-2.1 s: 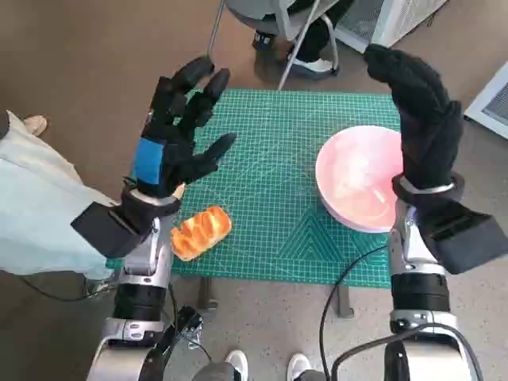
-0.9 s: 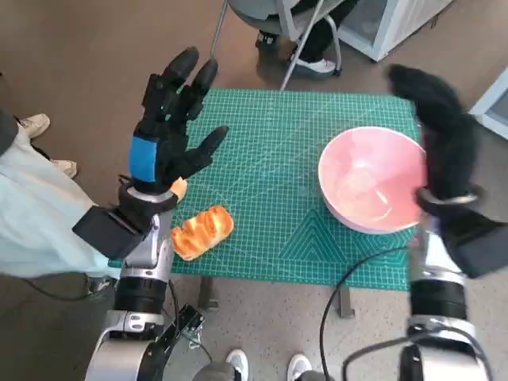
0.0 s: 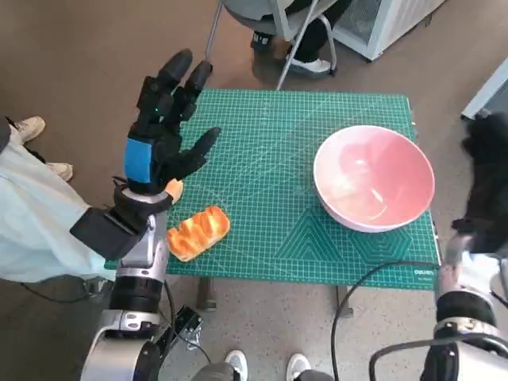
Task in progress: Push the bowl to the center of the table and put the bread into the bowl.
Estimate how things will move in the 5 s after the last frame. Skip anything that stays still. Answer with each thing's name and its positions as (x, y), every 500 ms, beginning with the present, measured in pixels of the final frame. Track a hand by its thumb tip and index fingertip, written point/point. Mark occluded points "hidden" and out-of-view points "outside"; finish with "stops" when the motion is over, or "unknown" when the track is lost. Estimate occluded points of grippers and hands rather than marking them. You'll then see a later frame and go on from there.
pink bowl: (375, 179) (367, 179) (341, 180) (312, 179) (296, 176) stops
hand on the left: (219, 129)/(188, 52) (215, 133)/(187, 56) (210, 137)/(179, 60) (204, 140)/(172, 64) (199, 146)/(167, 71) (197, 160)/(176, 88) (203, 189)/(194, 119) (213, 225)/(212, 157) (216, 239)/(219, 181) (215, 240)/(218, 196) (209, 238)/(218, 198)
hand on the right: (506, 139)/(488, 116) (475, 154)/(443, 144) (444, 147)/(412, 140) (422, 130)/(388, 122) (412, 115)/(376, 109) (421, 94)/(384, 86) (431, 93)/(379, 69) (438, 111)/(362, 63) (434, 122)/(352, 64) (424, 129)/(346, 68) (420, 131)/(343, 69)

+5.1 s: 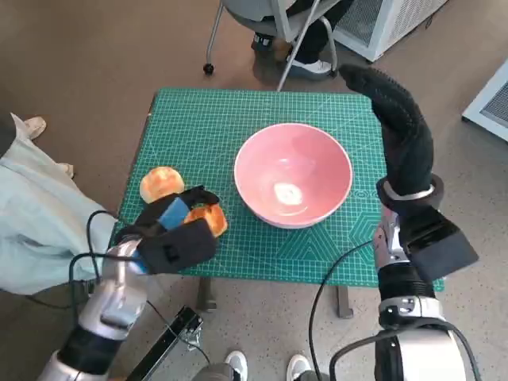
long ridged bread loaf: (195, 228) (186, 172) (242, 125) (275, 142) (298, 174) (286, 186) (290, 188) (293, 189) (290, 189) stops
hand on the left: (208, 237)/(217, 198) (197, 191)/(207, 141) (249, 151)/(265, 93) (268, 165)/(293, 104) (275, 191)/(310, 129) (240, 181)/(270, 109) (179, 175)/(199, 97) (146, 188)/(163, 117) (154, 198)/(174, 138) (163, 203)/(180, 152) (165, 204)/(181, 164)
hand on the right: (419, 131)/(342, 69) (425, 127)/(345, 68) (427, 124)/(344, 68) (431, 127)/(348, 71) (435, 131)/(352, 74) (443, 134)/(360, 74) (449, 135)/(366, 75) (448, 134)/(365, 76) (449, 133)/(364, 75) (454, 134)/(367, 74) (456, 135)/(369, 74)

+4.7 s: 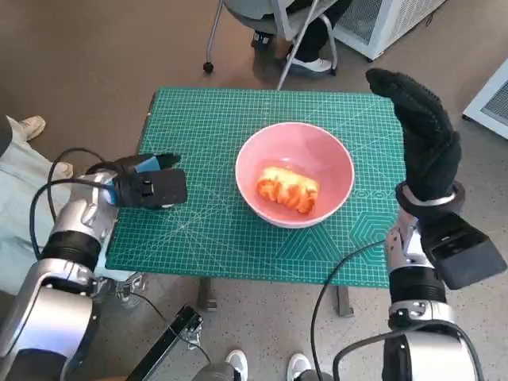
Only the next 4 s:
round bread bun: (163, 186) hidden (180, 163) (223, 121) (268, 148) (307, 164) (314, 158) stops
hand on the left: (165, 206)/(180, 158) (166, 203)/(181, 168) (175, 179)/(198, 148) (212, 142)/(240, 94) (256, 173)/(294, 121) (280, 183)/(316, 117) (288, 158)/(298, 73) (281, 137)/(270, 49) (267, 135)/(242, 49)
hand on the right: (456, 134)/(369, 73) (456, 136)/(368, 74) (456, 137)/(368, 74) (455, 136)/(367, 74) (454, 135)/(366, 74) (455, 136)/(366, 75) (457, 131)/(367, 72) (461, 119)/(368, 59) (462, 108)/(366, 49)

